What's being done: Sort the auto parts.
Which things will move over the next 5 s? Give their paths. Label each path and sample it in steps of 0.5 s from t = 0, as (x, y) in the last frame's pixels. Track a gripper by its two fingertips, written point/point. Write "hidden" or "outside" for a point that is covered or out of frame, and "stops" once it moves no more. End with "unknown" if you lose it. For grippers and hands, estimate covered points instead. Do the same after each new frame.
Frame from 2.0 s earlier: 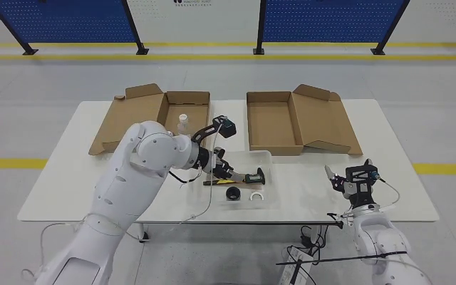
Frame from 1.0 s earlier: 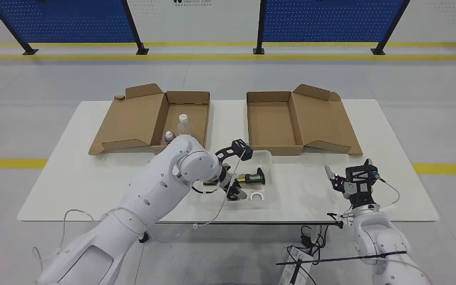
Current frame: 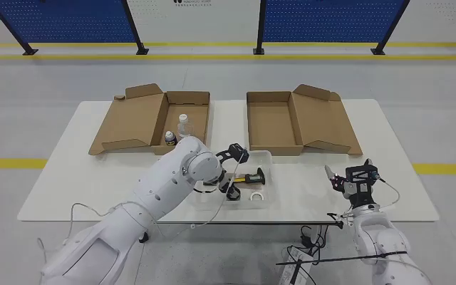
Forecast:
dark gray cylindrical part: (233, 194) (233, 194) (233, 194) (233, 193) (238, 190) (245, 187) (253, 187) (256, 192) (256, 197) (256, 198) (254, 195)
robot's left gripper: (219, 175)/(238, 200) (220, 180)/(233, 197) (223, 183)/(233, 198) (227, 188)/(232, 195) (232, 188)/(233, 189) (240, 182)/(241, 183) (250, 184)/(251, 184) (259, 192)/(259, 193) (258, 195)/(258, 196) (257, 195)/(257, 196) (255, 192)/(255, 193)

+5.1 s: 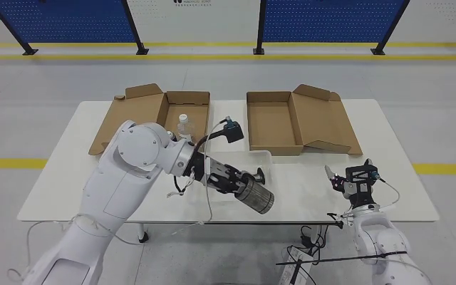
dark gray cylindrical part: (254, 194) (250, 186) (242, 172) (207, 139) (190, 132) (172, 125) (157, 119) (153, 119) stops
robot's left gripper: (254, 192)/(254, 192) (250, 184)/(250, 184) (240, 170)/(240, 170) (204, 137)/(205, 138) (181, 128)/(182, 128) (181, 128)/(182, 128) (150, 118)/(150, 118) (149, 121)/(149, 121) (150, 123)/(150, 123) (147, 124)/(148, 124) (153, 122)/(154, 122)

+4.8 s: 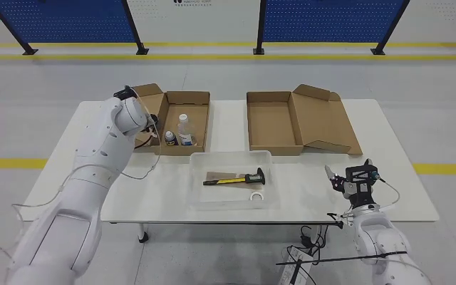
dark gray cylindrical part: (152, 121) (154, 120) (161, 125) (163, 129) (161, 135) (159, 140) stops
robot's left gripper: (150, 124)/(151, 124) (153, 122)/(154, 122) (158, 125)/(158, 125) (160, 128)/(160, 127) (160, 131)/(161, 130) (153, 134)/(165, 131) (142, 132)/(172, 122) (138, 108)/(172, 95) (146, 82)/(184, 73) (150, 90)/(193, 93) (151, 95)/(193, 100)

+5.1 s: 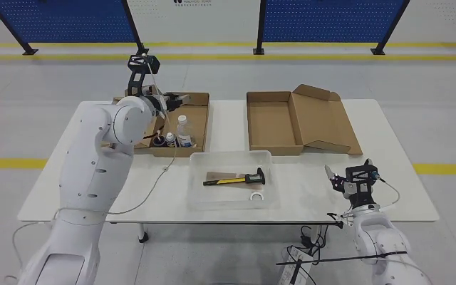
robot's left gripper: (151, 95)/(193, 100) (152, 96)/(194, 115) (161, 111)/(198, 136) (162, 112)/(198, 137) (162, 112)/(198, 137) (162, 112)/(198, 137) (162, 112)/(198, 137) (162, 112)/(198, 137) (162, 112)/(198, 137) (147, 105)/(188, 125) (139, 102)/(181, 122)
robot's right gripper: (321, 168)/(366, 161) (304, 170)/(346, 153) (288, 209)/(312, 172) (288, 202)/(314, 161) (269, 188)/(286, 144) (267, 189)/(282, 145) (255, 179)/(276, 138) (254, 179)/(274, 141) (254, 179)/(274, 141) (248, 199)/(259, 157) (260, 200)/(272, 161)

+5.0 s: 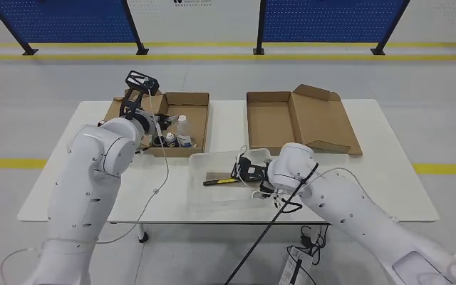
white ring: (257, 196) (258, 195) (258, 199) (256, 202) (255, 203) (254, 204) (252, 207) (251, 208) (245, 207) (239, 204) (231, 198)
black and yellow caliper: (237, 179) (237, 179) (239, 182) (239, 185) (239, 185) (239, 186) stops
flat brown strip: (234, 180) (234, 180) (235, 182) (237, 185) (237, 185) (237, 186) stops
robot's right gripper: (260, 200)/(272, 161) (264, 194)/(277, 154) (263, 202)/(272, 163) (265, 207)/(272, 166) (261, 208)/(265, 177) (256, 209)/(259, 189) (253, 213)/(256, 194) (250, 215)/(252, 201) (244, 210)/(246, 203) (238, 209)/(241, 198) (237, 202)/(237, 201)

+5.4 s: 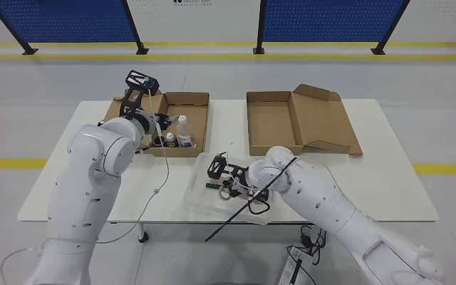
white ring: (225, 192) (227, 185) (230, 177) (231, 169) (240, 159) (254, 147) (266, 134) (276, 129) (279, 126) (275, 131) (272, 138)
robot's right gripper: (226, 191)/(226, 190) (222, 178)/(223, 177) (226, 172)/(226, 171) (226, 171)/(226, 171) (246, 150)/(247, 150) (254, 148)/(254, 147) (273, 124)/(274, 124) (286, 125)/(287, 125) (280, 127)/(281, 127) (277, 132)/(278, 132) (274, 138)/(275, 138)

